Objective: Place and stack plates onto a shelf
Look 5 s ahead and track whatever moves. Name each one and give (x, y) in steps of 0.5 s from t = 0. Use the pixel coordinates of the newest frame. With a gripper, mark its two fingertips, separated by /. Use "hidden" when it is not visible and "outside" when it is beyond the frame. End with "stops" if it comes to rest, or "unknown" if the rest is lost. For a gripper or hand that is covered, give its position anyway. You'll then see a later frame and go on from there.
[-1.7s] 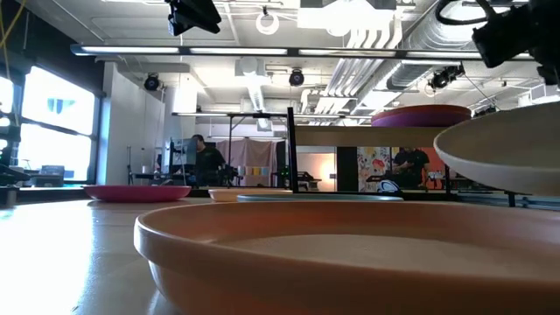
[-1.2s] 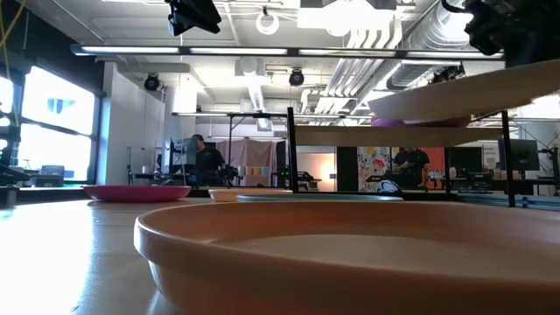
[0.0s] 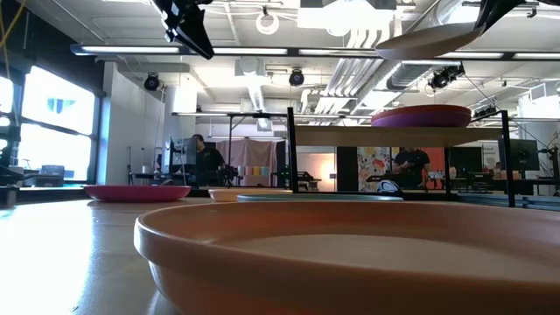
beige plate: (429, 41) (419, 72) (415, 93) (419, 99) (422, 104) (422, 106) stops
robot's left gripper: (211, 59)/(213, 57) (207, 64)/(210, 63) (202, 68)/(206, 66) (200, 69)/(203, 68) (200, 69)/(203, 68) (200, 69)/(203, 68) (200, 69)/(203, 68) (173, 85)/(176, 84) (151, 129)/(155, 128) (133, 164)/(135, 164) (135, 172)/(136, 172)
robot's right gripper: (474, 35)/(474, 35) (462, 69)/(462, 69) (460, 93)/(460, 93) (461, 96)/(461, 96) (457, 95)/(465, 97) (457, 89)/(470, 93) (450, 98)/(463, 101) (408, 70)/(418, 77) (386, 44)/(392, 54) (380, 56)/(387, 65) (376, 63)/(384, 71)

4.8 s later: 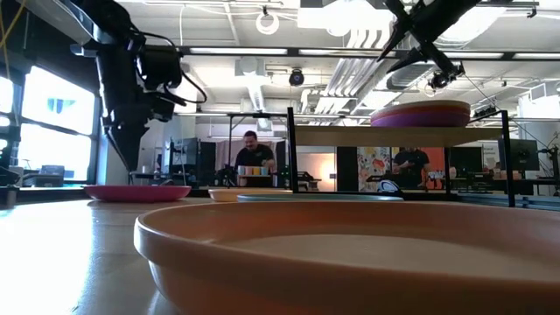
magenta plate: (137, 193) (137, 193) (137, 193) (140, 187) (144, 181) (153, 153) (175, 124) (189, 101) (199, 86) (203, 81) (208, 78)
robot's left gripper: (133, 169)/(134, 169) (139, 182)/(141, 182) (136, 196)/(138, 197) (133, 197)/(133, 198) (133, 177)/(133, 177) (133, 144)/(133, 145) (131, 120)/(131, 120) (138, 103)/(138, 103) (151, 93)/(150, 93) (158, 89)/(158, 89) (166, 85)/(166, 85)
robot's right gripper: (376, 63)/(384, 71) (376, 63)/(384, 71) (375, 62)/(383, 71) (375, 62)/(383, 71) (366, 49)/(373, 59) (352, 34)/(358, 46) (304, 17)/(309, 33) outside (261, 28)/(270, 38) (253, 48)/(262, 58) (255, 52)/(265, 62)

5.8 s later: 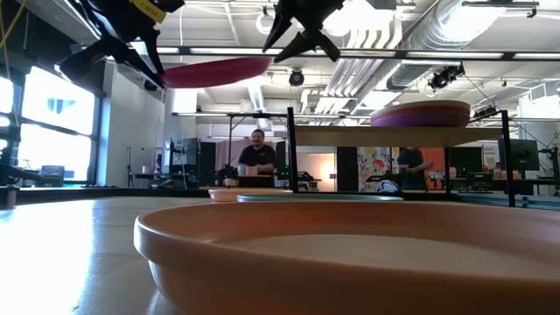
magenta plate: (215, 73) (221, 69) (227, 65) (232, 68) (252, 70) (307, 58) (361, 49) (400, 66) (417, 89) (417, 95) (417, 102)
robot's left gripper: (168, 84)/(168, 84) (175, 80)/(175, 80) (182, 76)/(182, 76) (189, 74)/(184, 80) (184, 77)/(182, 82) (197, 58)/(199, 61) (203, 53)/(206, 59) (203, 62)/(207, 68) (209, 67)/(213, 72) stops
robot's right gripper: (263, 52)/(273, 60) (267, 59)/(277, 67) (271, 62)/(273, 63) (276, 67)/(276, 67) (290, 71)/(290, 71) (344, 47)/(344, 47) (396, 49)/(396, 49) (443, 66)/(443, 66) (455, 92)/(455, 92) (455, 104)/(455, 104) (451, 102)/(459, 105)

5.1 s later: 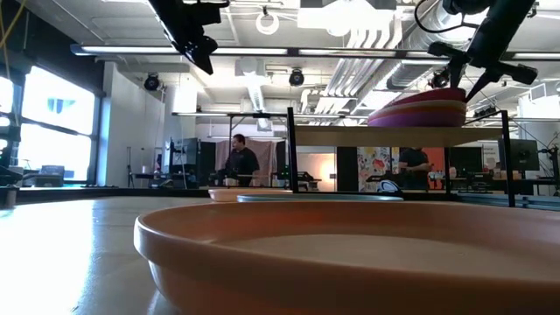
robot's left gripper: (208, 69)/(212, 73) (210, 69)/(214, 73) (209, 69)/(213, 73) (207, 69)/(211, 74) (203, 72)/(207, 76) (199, 83)/(204, 86) (200, 99)/(205, 99) (199, 120)/(203, 121) (199, 128)/(203, 129) (202, 142)/(205, 143) (211, 166)/(208, 167)
robot's right gripper: (450, 101)/(459, 105) (455, 82)/(465, 88) (393, 59)/(400, 68) (363, 60)/(370, 68) (360, 88)/(369, 92) (373, 102)/(384, 105) (384, 106)/(394, 107) (370, 94)/(380, 97) (378, 106)/(389, 108) (382, 103)/(392, 104) (371, 90)/(381, 93)

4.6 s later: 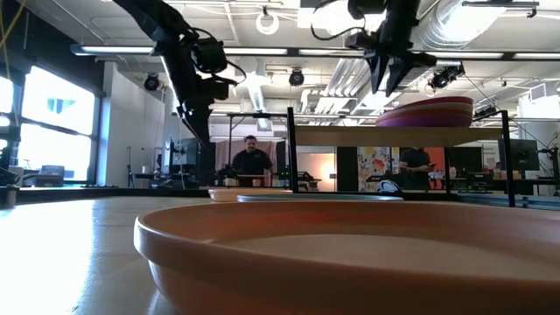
peach plate: (250, 195) (250, 195) (250, 195) (250, 195) (250, 195) (250, 195) (244, 193) (238, 191) (225, 159) (221, 96) (246, 57)
robot's left gripper: (206, 145)/(208, 145) (213, 174)/(208, 175) (224, 178)/(218, 180) (227, 182)/(221, 184) (230, 187)/(224, 190) (236, 187)/(230, 189) (235, 192)/(230, 195) (229, 197)/(229, 197) (210, 163)/(210, 163) (201, 99)/(201, 99) (206, 68)/(206, 68)
robot's right gripper: (375, 96)/(385, 98) (372, 91)/(381, 93) (372, 91)/(381, 93) (372, 91)/(381, 93) (372, 91)/(381, 93) (372, 91)/(381, 93) (372, 91)/(381, 93) (372, 91)/(381, 93) (353, 82)/(362, 86) (308, 45)/(316, 53) (298, 32)/(306, 41)

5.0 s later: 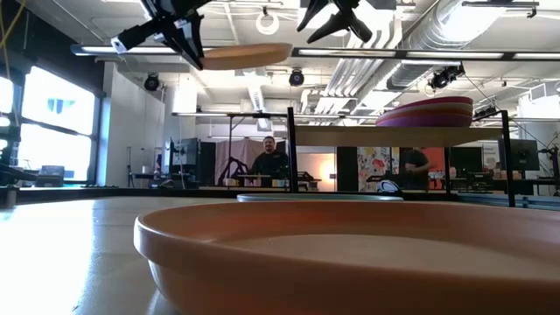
peach plate: (245, 57) (253, 52) (255, 50) (258, 49) (259, 50) (271, 43) (285, 38) (287, 53) (307, 73) (326, 97) (336, 113)
robot's left gripper: (205, 68)/(205, 68) (213, 67)/(213, 67) (216, 66)/(216, 66) (219, 65)/(218, 66) (222, 68)/(217, 74) (224, 47)/(223, 54) (246, 13)/(250, 19) (249, 16)/(253, 21) (246, 17)/(250, 23) (244, 21)/(248, 27) (236, 31)/(241, 37)
robot's right gripper: (298, 32)/(306, 41) (295, 36)/(303, 45) (293, 49)/(302, 57) (296, 53)/(297, 54) (297, 53)/(297, 54) (308, 49)/(308, 49) (320, 55)/(320, 55) (321, 58)/(321, 58) (337, 73)/(337, 73) (357, 92)/(357, 92) (364, 112)/(364, 112)

